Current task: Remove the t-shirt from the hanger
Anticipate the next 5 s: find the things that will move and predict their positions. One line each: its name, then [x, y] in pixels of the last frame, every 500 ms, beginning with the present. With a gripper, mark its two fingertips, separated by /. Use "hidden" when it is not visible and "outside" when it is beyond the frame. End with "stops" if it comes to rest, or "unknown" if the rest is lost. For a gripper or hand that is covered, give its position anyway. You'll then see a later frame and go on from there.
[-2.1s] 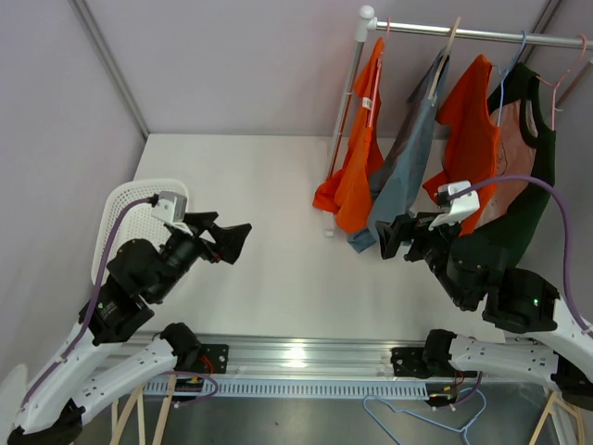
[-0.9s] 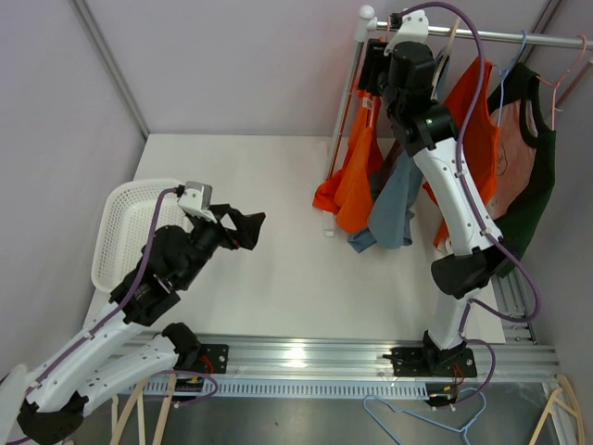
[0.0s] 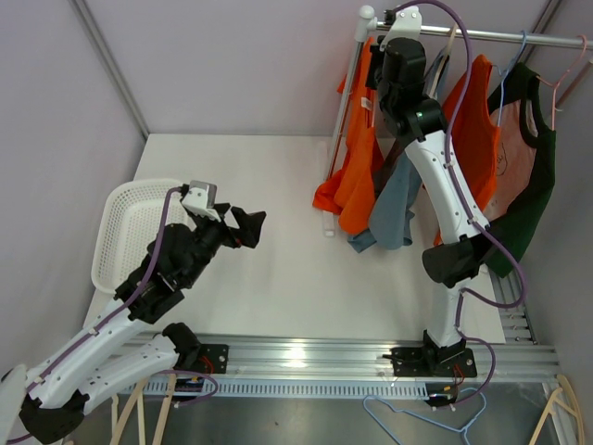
orange t-shirt: [353, 158] [359, 156] [357, 179] [345, 200] [344, 203] [336, 208] [346, 225] [340, 239] [341, 244] [268, 141] [187, 147]
blue-grey t-shirt: [402, 165] [402, 165] [405, 166] [406, 169] [410, 162] [412, 162] stops
pink wire hanger: [374, 82] [385, 78] [383, 110] [375, 134] [370, 134] [369, 134] [372, 143] [378, 190] [400, 189] [402, 125] [395, 98]
robot's left gripper: [230, 204]/[264, 212] [231, 203]/[264, 211] [257, 206]/[289, 227] [289, 231]/[316, 264] [327, 230]/[341, 247] [323, 246]/[323, 246] [354, 290]/[354, 290] [361, 224]/[361, 224] [345, 215]/[345, 215] [207, 39]/[207, 39] [108, 39]/[108, 39]
robot's right gripper: [379, 61]/[379, 61] [396, 47]/[397, 47] [397, 85]/[397, 86] [385, 103]/[385, 103] [372, 110]/[372, 110] [386, 94]/[387, 94] [389, 91]/[390, 91] [375, 149]/[376, 149] [402, 133]/[403, 134] [407, 70]/[407, 71] [393, 40]/[393, 40]

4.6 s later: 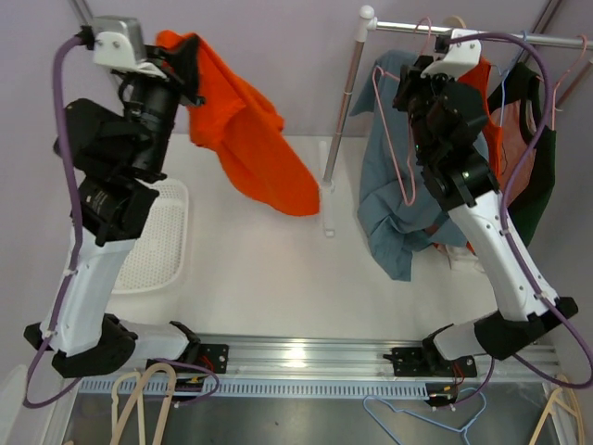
orange t-shirt: [248, 134] [178, 149] [139, 170] [149, 203] [164, 227] [162, 231] stops
blue-grey t-shirt: [415, 159] [415, 163] [414, 165] [415, 167] [415, 165] [416, 162] [417, 159] [413, 161] [409, 162] [414, 156] [405, 201]
pink wire hanger: [400, 116] [395, 96] [391, 86] [389, 94] stops
robot's left gripper: [195, 34]/[195, 34] [99, 37]/[99, 37] [30, 41]/[30, 41] [41, 102]/[41, 102] [127, 184]/[127, 184] [138, 225]/[170, 211] [130, 187]/[169, 174] [173, 164]/[212, 165] [197, 157]/[236, 162] [217, 151]/[258, 163] [264, 159]/[302, 183]
robot's right gripper: [406, 66]/[406, 66] [392, 38]/[393, 38] [380, 55]/[380, 55] [374, 66]/[383, 67] [372, 77]/[394, 78] [411, 58]/[449, 63] [432, 61]/[466, 66] [427, 65]/[449, 68] [434, 67]/[434, 67] [440, 64]/[441, 64] [469, 94]/[470, 94]

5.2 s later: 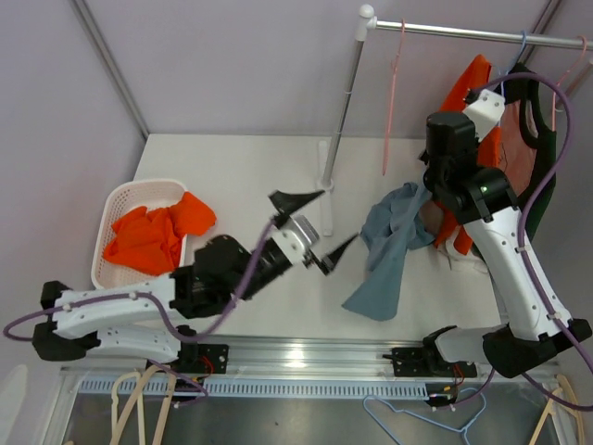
blue-grey t-shirt: [393, 243] [393, 244] [394, 244] [388, 252] [393, 232] [378, 248] [360, 245] [256, 190] [179, 188] [156, 202] [163, 213]
pink wire hanger: [393, 97] [389, 96] [386, 95] [388, 95] [388, 95] [385, 95] [388, 84] [389, 93] stops
beige plastic hanger: hidden hidden [439, 190] [434, 192] [438, 206] [440, 220] [432, 180] [436, 122] [427, 99] [420, 90] [419, 89]
robot's left gripper: [326, 193]/[358, 233] [370, 245]/[390, 287] [394, 263]/[394, 263] [352, 307]/[352, 307] [378, 237]/[378, 237] [388, 228]/[388, 228] [353, 225]/[353, 225] [196, 79]/[196, 79] outside [93, 112]/[93, 112] [129, 171]/[160, 160]
robot's right gripper: [447, 144]/[448, 145] [454, 158]/[455, 158] [456, 156]/[457, 156] [458, 155]/[459, 156] [448, 162]/[449, 163] [446, 179]/[446, 180] [439, 149]/[440, 150] [448, 80]/[449, 80] [434, 62]/[435, 63] [431, 51]/[432, 51] [426, 53]/[426, 53]

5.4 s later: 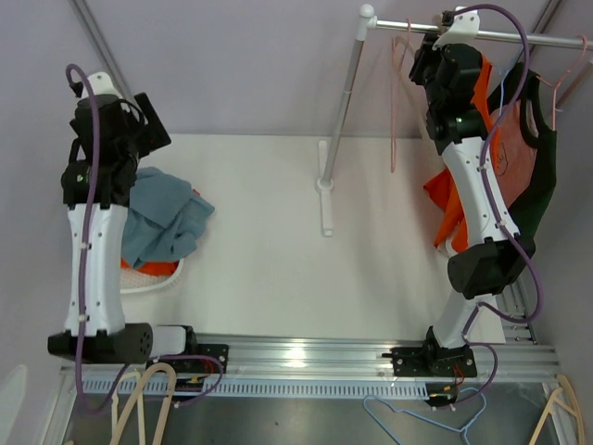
orange t-shirt: [466, 154] [466, 154] [466, 154] [466, 154] [469, 154] [467, 154] [464, 153] [467, 146] [461, 164] [434, 217] [420, 226]
green and white printed t-shirt: [511, 176] [511, 176] [511, 176] [511, 176] [511, 176] [511, 176] [510, 175] [511, 173] [508, 176] [498, 175] [497, 175]
pink wire hanger: [397, 95] [401, 93] [403, 92] [404, 95] [399, 93] [398, 94] [398, 95] [393, 95] [390, 92] [388, 89] [386, 88]
blue wire hanger: [498, 97] [498, 97] [498, 97] [498, 97] [500, 97] [499, 97] [497, 96] [502, 88] [494, 107] [464, 173] [450, 183]
robot's left gripper: [118, 144]/[157, 128] [167, 119]/[213, 116] [278, 141]/[320, 156] [298, 163]/[338, 182] [298, 162]/[338, 181] [300, 165]/[340, 184] [304, 165]/[344, 185] [315, 172]/[353, 195] [324, 192]/[360, 219] [362, 258]/[385, 299] [384, 267]/[406, 305]
robot's right gripper: [418, 53]/[428, 54] [459, 60]/[474, 62] [501, 62]/[516, 66] [490, 76]/[502, 79] [483, 78]/[501, 83] [498, 73]/[521, 78] [498, 79]/[500, 80] [504, 65]/[504, 65] [491, 92]/[491, 92] [477, 155]/[477, 155] [450, 166]/[450, 166]

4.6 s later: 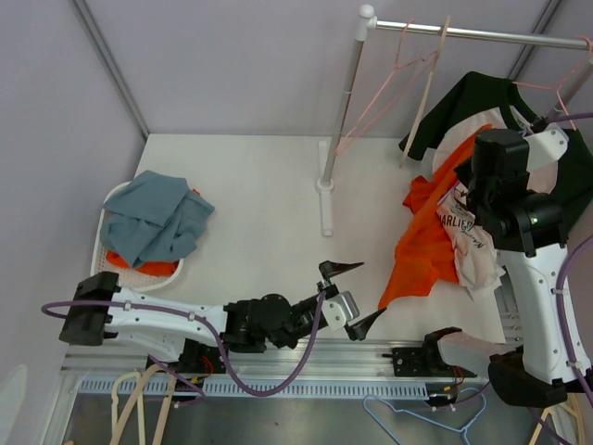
orange t-shirt: [428, 227] [418, 226] [414, 224] [411, 233] [400, 236] [385, 241] [348, 236] [194, 137] [123, 146] [148, 197] [155, 216]
green and white printed t-shirt: [496, 174] [498, 176] [496, 177] [492, 183] [490, 185] [490, 185] [491, 183] stops
blue wire hanger: [459, 185] [447, 182] [443, 181] [446, 183] [447, 191] [450, 187] [460, 146] [471, 105] [466, 98] stops
robot's left gripper: [364, 264]/[386, 306] [384, 263]/[407, 300] [394, 271]/[394, 271] [389, 310]/[389, 310] [405, 236]/[405, 236] [376, 254]/[376, 254] [335, 186]/[335, 186] [175, 18]/[175, 18] [48, 32]/[48, 32] [143, 154]/[143, 154] [151, 183]/[182, 164]
robot's right gripper: [474, 162]/[474, 162] [449, 164]/[449, 164] [455, 159]/[455, 159] [472, 150]/[472, 150] [459, 160]/[459, 160] [466, 157]/[466, 157] [467, 114]/[467, 114] [484, 59]/[484, 59] [473, 65]/[473, 65] [470, 68]/[471, 69] [467, 71]/[483, 74]

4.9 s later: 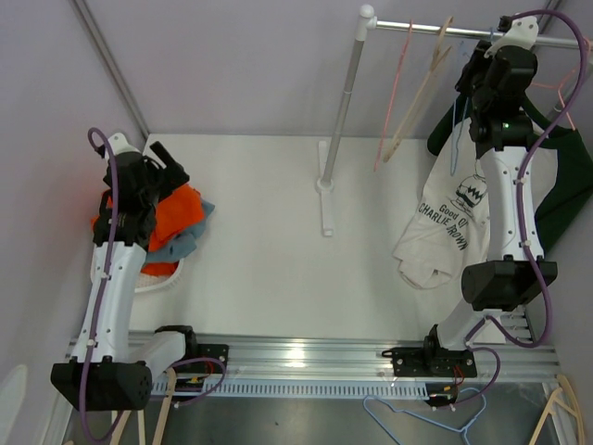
orange t-shirt: [153, 216] [162, 216] [170, 215] [169, 213] stops
green and white printed t-shirt: [489, 180] [489, 180] [489, 180] [489, 180] [488, 179] [486, 174] [488, 176] [489, 170] [479, 195] [453, 223] [439, 235]
pink wire hanger: [550, 104] [550, 104] [550, 104] [550, 104] [550, 103] hidden [554, 91] [557, 82] [554, 111] [532, 152] [513, 176]
robot's left gripper: [150, 187]/[179, 167] [137, 153]/[175, 137] [170, 163]/[207, 156] [176, 197]/[212, 195] [134, 230]/[166, 216] [119, 242]/[147, 221] [104, 167]/[141, 144] [172, 143]/[217, 142] [206, 149]/[251, 155] [297, 211]/[330, 238] [361, 248]/[382, 282]
robot's right gripper: [466, 68]/[476, 70] [493, 73]/[531, 82] [527, 80]/[570, 94] [532, 95]/[575, 108] [530, 94]/[571, 101] [544, 91]/[552, 93] [548, 87]/[548, 87] [556, 70]/[556, 70] [557, 95]/[557, 95] [528, 140]/[528, 140] [500, 164]/[500, 164]

